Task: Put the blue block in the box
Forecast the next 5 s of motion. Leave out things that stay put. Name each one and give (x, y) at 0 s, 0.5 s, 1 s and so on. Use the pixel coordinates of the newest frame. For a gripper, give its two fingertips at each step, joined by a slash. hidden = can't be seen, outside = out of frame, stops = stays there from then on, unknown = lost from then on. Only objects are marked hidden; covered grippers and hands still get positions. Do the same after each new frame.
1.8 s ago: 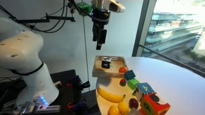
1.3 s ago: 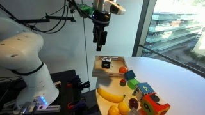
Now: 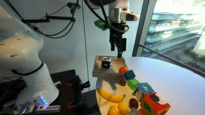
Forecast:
gripper: (119, 58)/(113, 52) (123, 61)/(117, 55) (127, 66)/(120, 59) (131, 70)/(124, 63) (134, 72)/(127, 65) (135, 72)/(127, 65) (135, 73)/(127, 66) (134, 75)/(127, 67) (134, 77)/(128, 69) (134, 78)/(128, 70) (133, 78)/(129, 72)

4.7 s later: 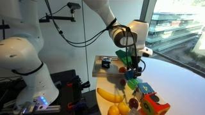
blue block: (129, 75) (131, 76) (132, 77) (134, 73) (135, 69) (132, 65) (127, 60) (125, 60) (123, 62) (121, 63) (120, 63)
gripper: (134, 78)/(128, 70) (132, 77)/(129, 73) (133, 75)/(132, 74) (135, 74)/(134, 73) (136, 68)/(135, 67) (133, 61)/(133, 61) (128, 57)/(127, 57) (123, 57)/(122, 57) (124, 61)/(120, 58) (126, 63)/(120, 58) (124, 64)/(118, 60)

